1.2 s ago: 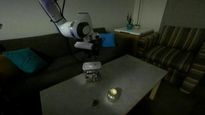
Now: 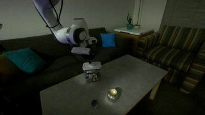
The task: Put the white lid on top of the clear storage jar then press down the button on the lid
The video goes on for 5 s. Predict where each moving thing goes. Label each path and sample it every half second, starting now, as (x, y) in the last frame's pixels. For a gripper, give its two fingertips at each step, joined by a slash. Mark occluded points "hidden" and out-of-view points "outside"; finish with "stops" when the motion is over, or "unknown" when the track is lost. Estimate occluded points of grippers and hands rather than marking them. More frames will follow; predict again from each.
gripper: (91, 63)/(90, 63) (91, 65)/(90, 65) (91, 65)/(91, 65) (92, 65)/(92, 65) (92, 66)/(92, 66) (92, 66)/(92, 66) (92, 66)/(92, 66) (93, 65)/(93, 65) (95, 65)/(95, 65) (96, 62)/(96, 62) (97, 59)/(93, 60)

